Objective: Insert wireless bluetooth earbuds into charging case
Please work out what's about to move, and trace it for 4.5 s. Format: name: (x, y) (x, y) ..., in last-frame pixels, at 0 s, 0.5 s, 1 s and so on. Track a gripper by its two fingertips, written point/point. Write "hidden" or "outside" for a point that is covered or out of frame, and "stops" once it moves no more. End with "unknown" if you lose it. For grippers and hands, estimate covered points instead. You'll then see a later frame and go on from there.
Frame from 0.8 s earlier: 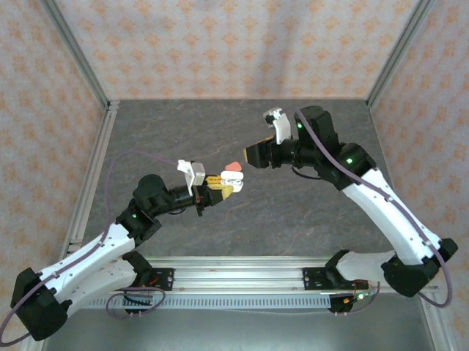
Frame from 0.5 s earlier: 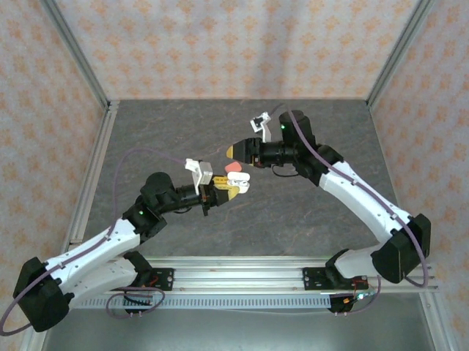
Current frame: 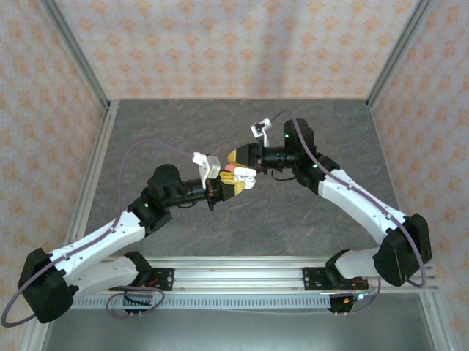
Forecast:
white earbud charging case: (245, 178) (244, 178) (238, 191) (232, 203) (230, 212) stops
robot's left gripper: (243, 179)/(244, 181) (241, 176)/(242, 178) (230, 180)/(232, 182) (229, 198)/(231, 200) (231, 215)/(232, 216) (226, 199)/(238, 207) (186, 152)/(211, 163) (152, 155)/(179, 158) (141, 162)/(167, 161) (141, 159)/(167, 158)
robot's right gripper: (228, 164)/(229, 164) (235, 168)/(237, 168) (249, 167)/(256, 164) (263, 174)/(278, 171) (272, 173)/(294, 169) (292, 164)/(321, 160) (317, 158)/(345, 159) (319, 166)/(346, 169) (322, 160)/(348, 164) (322, 161)/(348, 164)

